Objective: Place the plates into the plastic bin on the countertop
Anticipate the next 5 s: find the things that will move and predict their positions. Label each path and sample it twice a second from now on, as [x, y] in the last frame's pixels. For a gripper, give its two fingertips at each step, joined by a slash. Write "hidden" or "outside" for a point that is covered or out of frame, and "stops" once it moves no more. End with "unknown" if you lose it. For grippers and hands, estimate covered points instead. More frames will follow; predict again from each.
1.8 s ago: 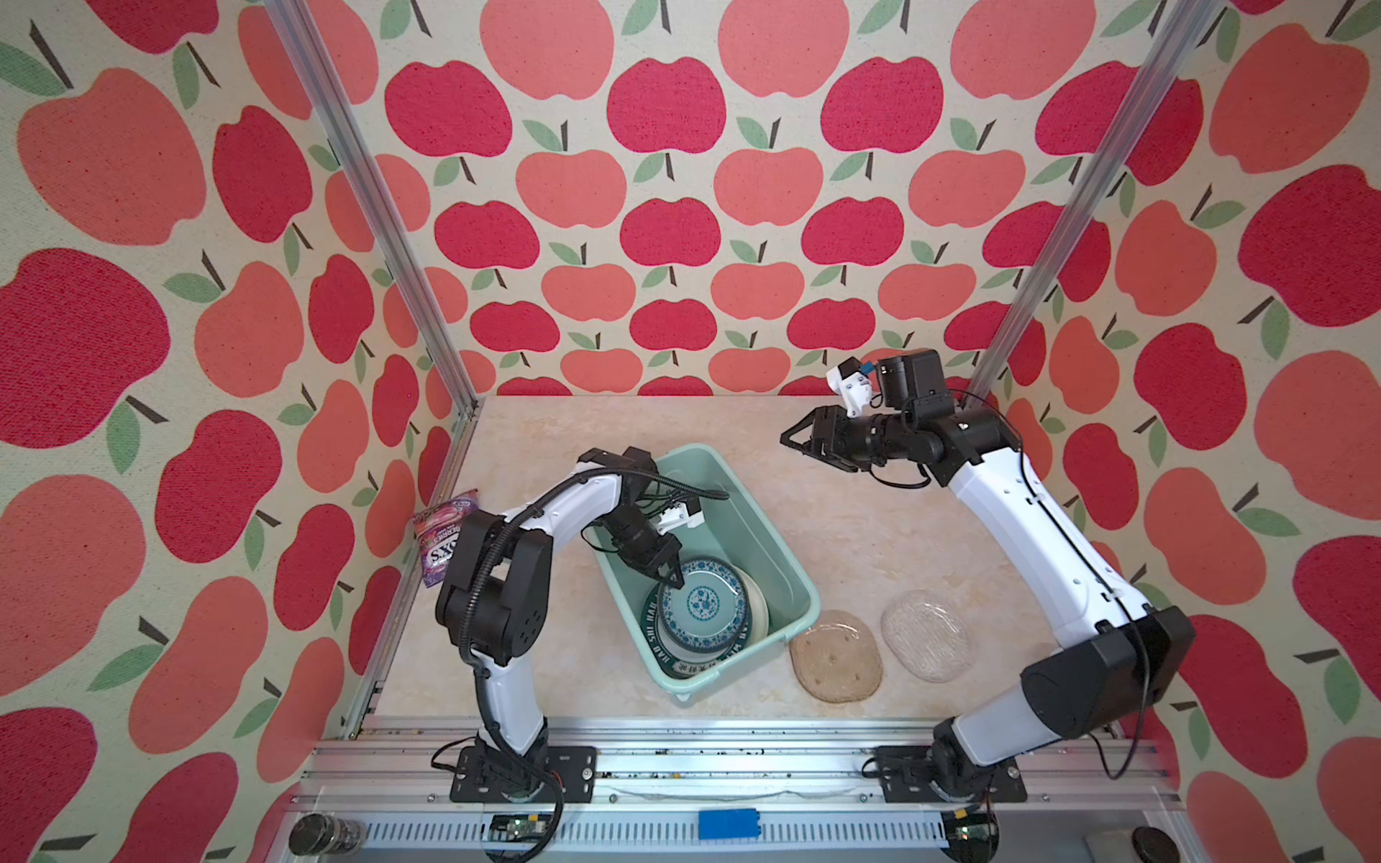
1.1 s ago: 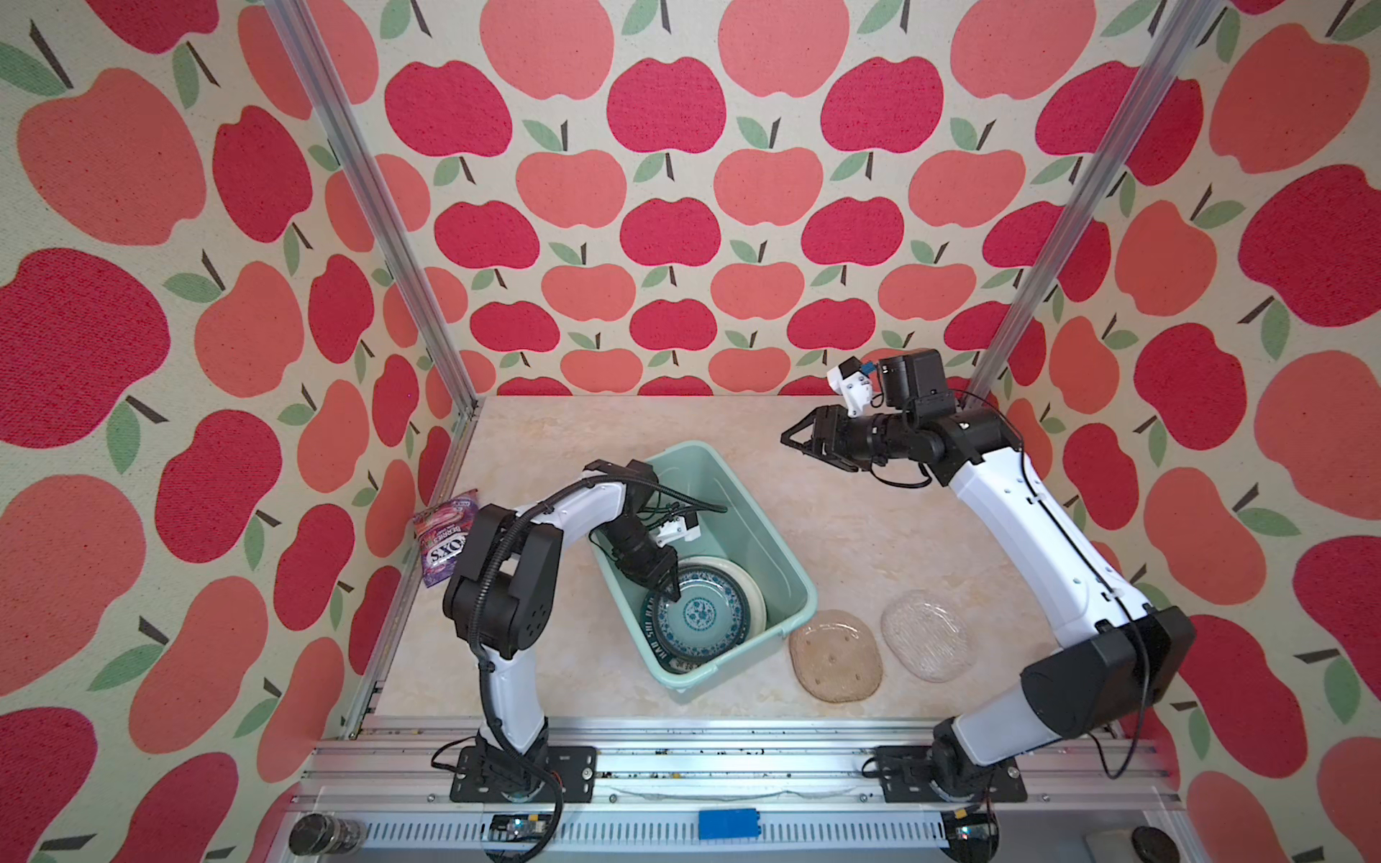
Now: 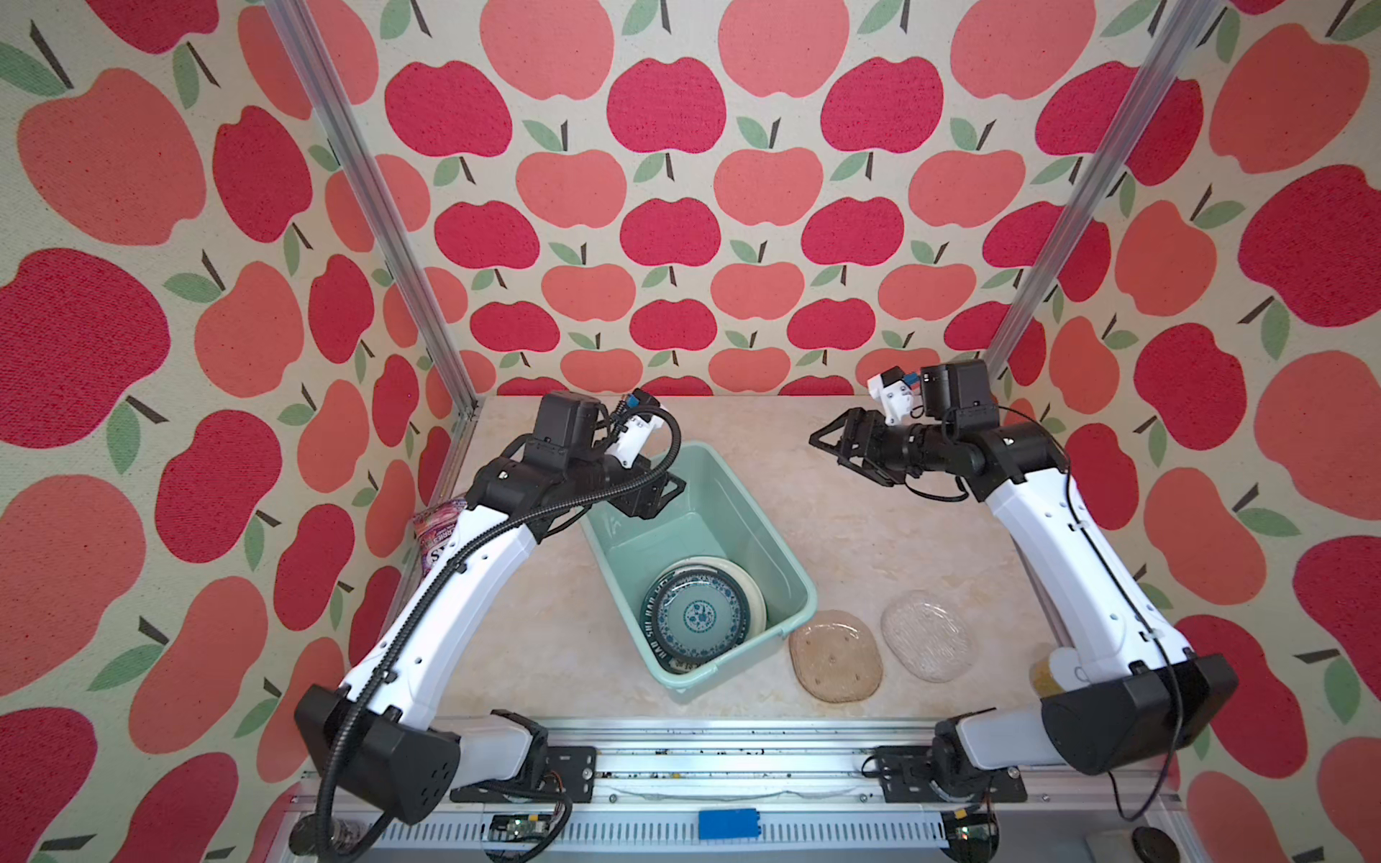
clear glass plate: [926, 634] [926, 634] [926, 634] [926, 634] [926, 634] [926, 634] [926, 633] [930, 624] [915, 585] [885, 530] [820, 488]
left gripper: [658, 509]/[686, 485] [567, 436]/[628, 451] [638, 452]/[689, 474] [677, 462]/[725, 484] [674, 468]/[722, 490] [678, 480]/[722, 498] [680, 485]/[723, 501] [678, 484]/[720, 501] [667, 477]/[702, 490] [648, 465]/[674, 472] [594, 457]/[621, 460]
right gripper: [809, 440]/[837, 453] [837, 498]/[870, 520] [852, 570]/[886, 600] [864, 600]/[892, 641] [880, 579]/[911, 612] [885, 586]/[913, 606] [886, 598]/[902, 607] [890, 597]/[896, 602] [878, 571]/[883, 574] [852, 531]/[859, 531] [788, 507]/[794, 508]

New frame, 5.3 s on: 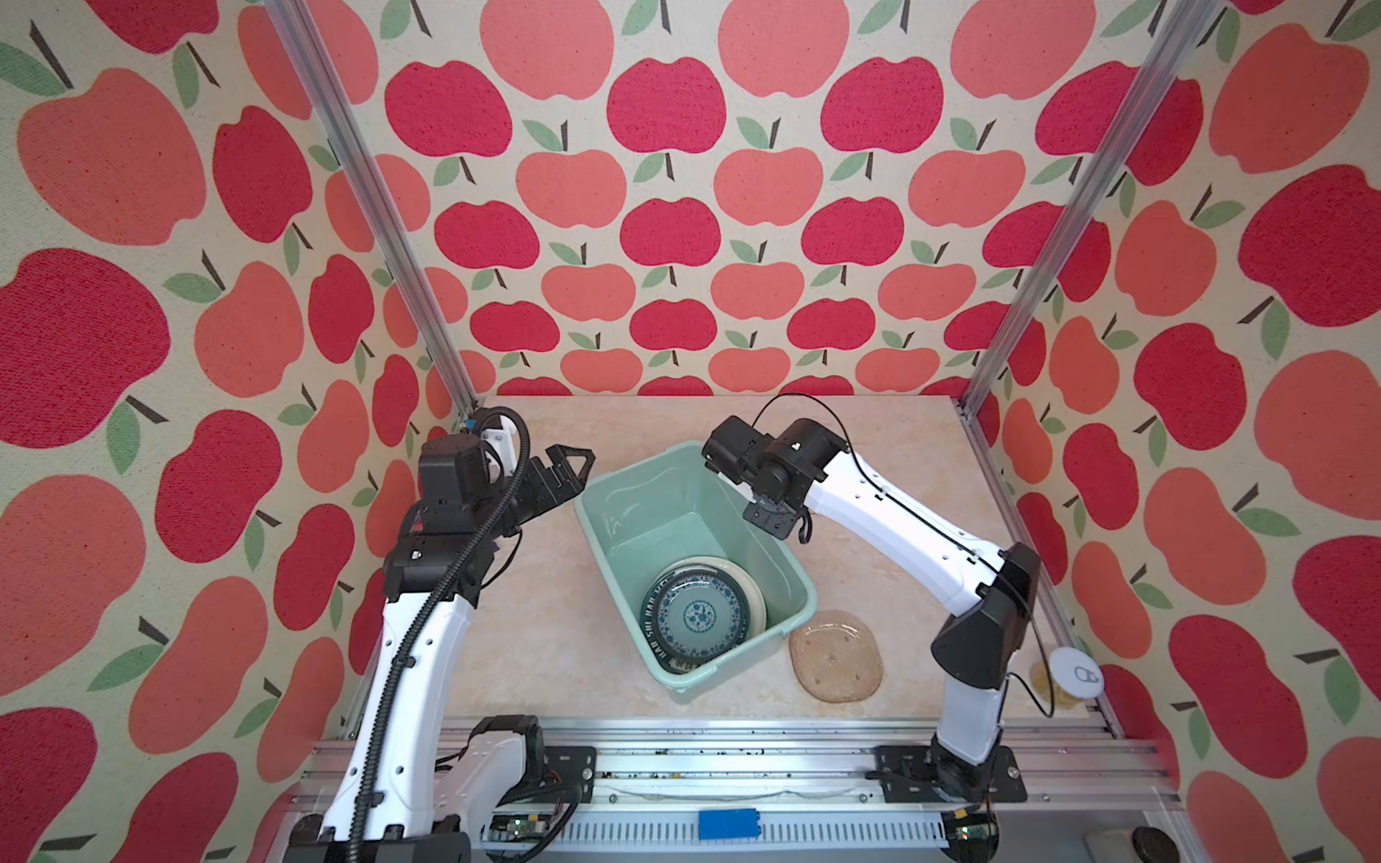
clear glass plate: [785, 466] [742, 492] [706, 512] [703, 513] [703, 513] [705, 523] [707, 556] [708, 598] [703, 615] stops
left gripper: [565, 453]/[593, 453] [570, 447]/[598, 451] [648, 481]/[664, 487] [662, 496]/[670, 502] [662, 502]/[666, 505] [667, 507]/[669, 510] [678, 531]/[681, 531] [690, 570]/[695, 565] [688, 591]/[694, 586] [685, 599]/[694, 592] [679, 564]/[694, 553]
right gripper: [753, 494]/[760, 496] [738, 522]/[744, 524] [724, 546]/[730, 544] [723, 548]/[729, 546] [720, 549]/[732, 543] [747, 515]/[767, 515] [780, 484]/[807, 492] [793, 482]/[820, 490] [797, 477]/[824, 485] [795, 477]/[823, 485] [811, 464]/[836, 475]

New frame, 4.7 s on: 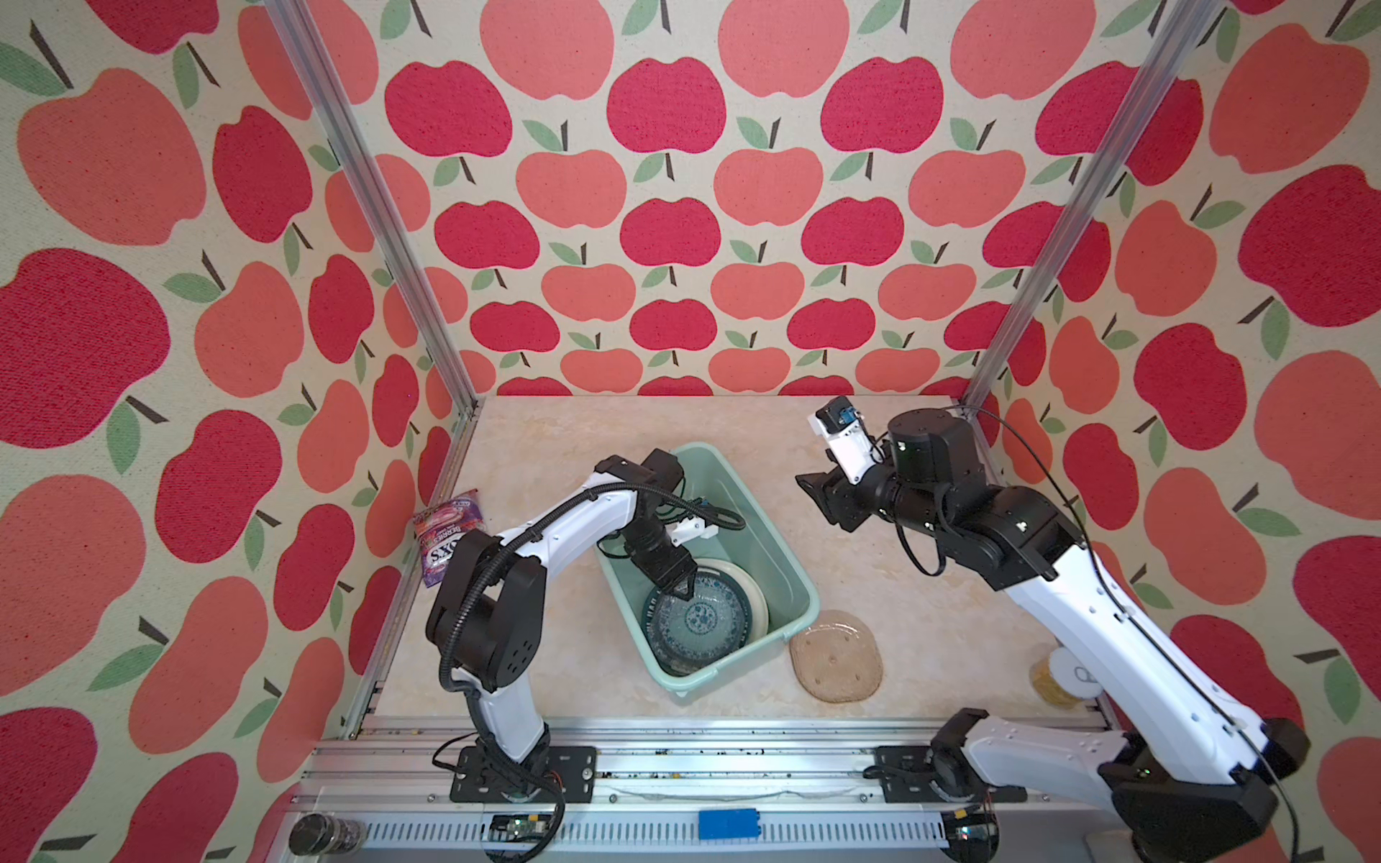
amber glass plate: [835, 656] [835, 656] [835, 656] [835, 656] [835, 656] [835, 655] [828, 646] [831, 611] [857, 552] [849, 492] [788, 477]
left gripper: [684, 602]/[695, 593] [675, 531]/[693, 518] [645, 479]/[669, 481] [613, 501]/[647, 497] [622, 502]/[657, 503] [642, 496]/[672, 498] [651, 491]/[681, 497] [660, 484]/[689, 491] [669, 470]/[694, 477] [679, 466]/[700, 473] [693, 473]/[710, 479]
right gripper: [794, 477]/[822, 485] [826, 453]/[848, 466] [859, 529]/[891, 550] [863, 579]/[892, 611] [850, 606]/[885, 637] [844, 633]/[882, 660] [852, 644]/[871, 659] [863, 627]/[869, 632] [890, 572]/[894, 576] [883, 514]/[888, 518] [827, 494]/[831, 499]

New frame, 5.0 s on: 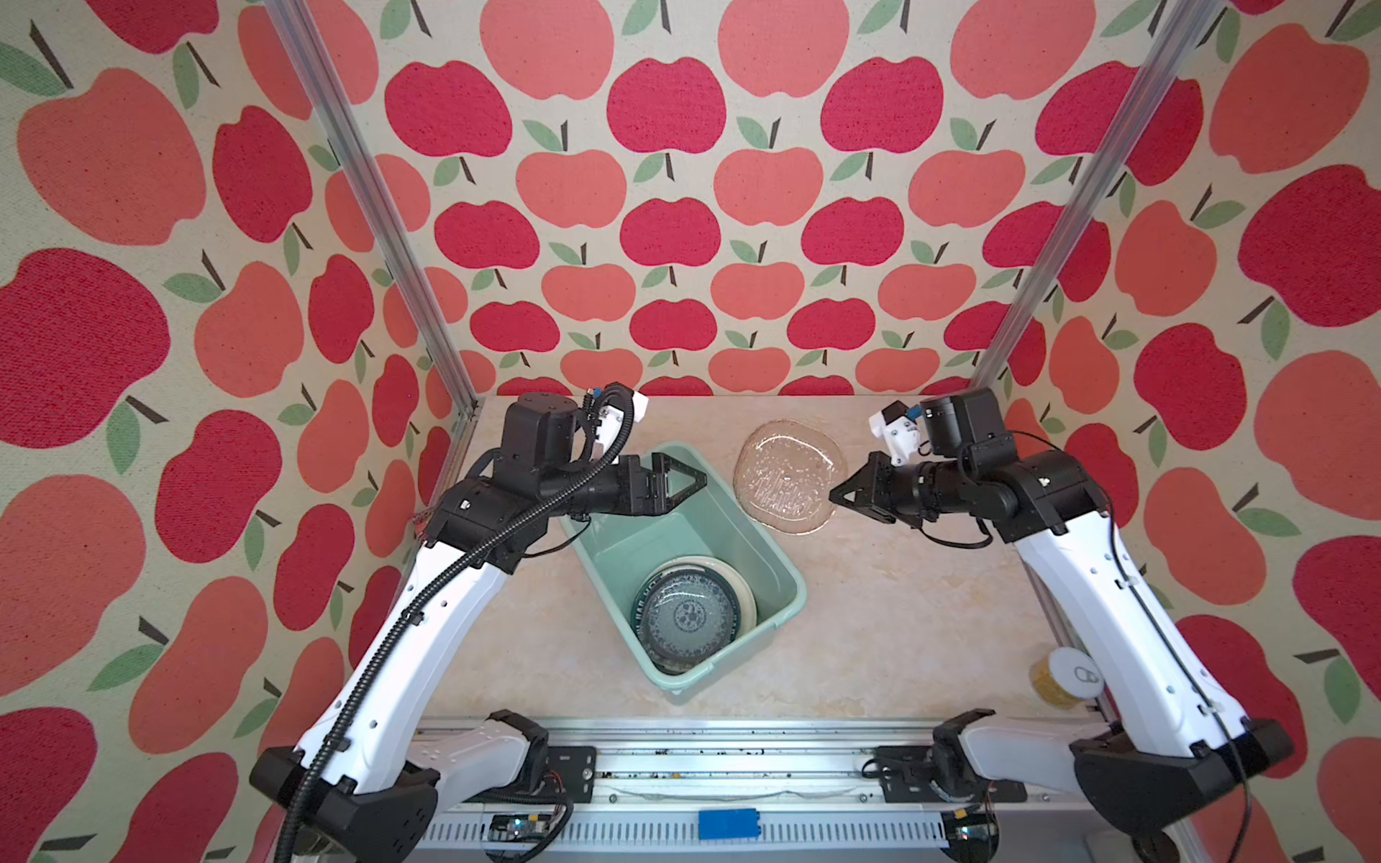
amber glass plate: [790, 477] [764, 481] [759, 483] [753, 483] [703, 544] [684, 595] [693, 611] stops
left gripper: [690, 472]/[708, 479] [725, 479]/[740, 485] [717, 472]/[724, 477] [710, 472]/[714, 477] [667, 524]/[671, 523] [649, 559]/[654, 554] [665, 578]/[671, 572] [665, 593]/[678, 583] [658, 570]/[676, 553] [644, 570]/[663, 549] [654, 583]/[672, 567]
right gripper: [829, 494]/[833, 498] [805, 498]/[809, 503] [798, 500]/[803, 504] [790, 496]/[803, 505] [806, 489]/[826, 501] [816, 485]/[839, 498] [811, 492]/[835, 505] [809, 492]/[833, 505] [817, 486]/[841, 499] [825, 483]/[846, 496] [831, 483]/[853, 498]

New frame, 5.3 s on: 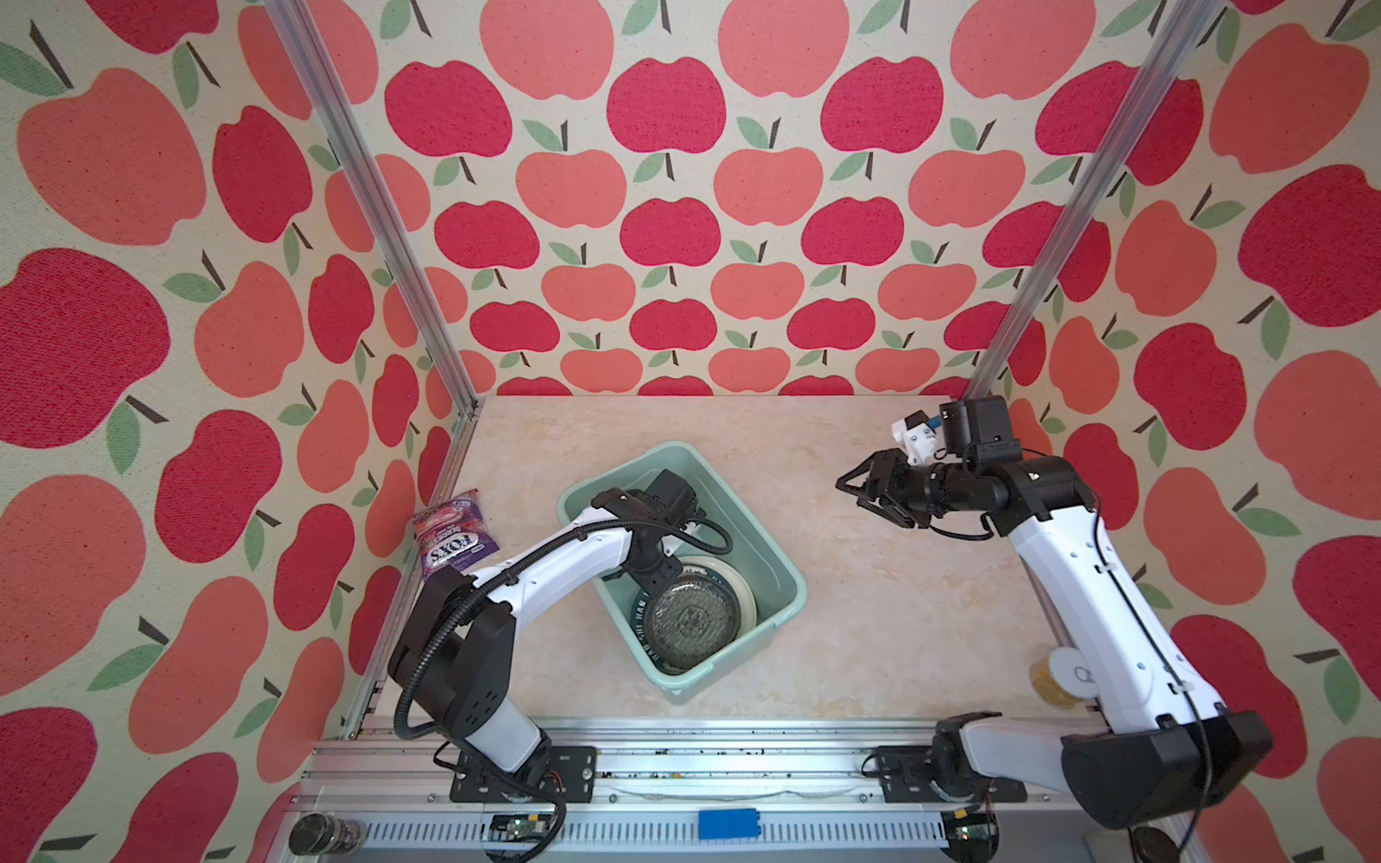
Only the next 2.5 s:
left gripper: [660, 591]/[678, 578] [606, 579]/[624, 579] [552, 566]/[570, 580] [532, 546]/[547, 568] [555, 520]/[568, 543] [557, 518]/[570, 542]
right gripper: [835, 483]/[857, 498] [860, 500]/[873, 522] [885, 516]/[890, 545] [893, 524]/[892, 556] [878, 517]/[876, 549] [876, 511]/[874, 546]

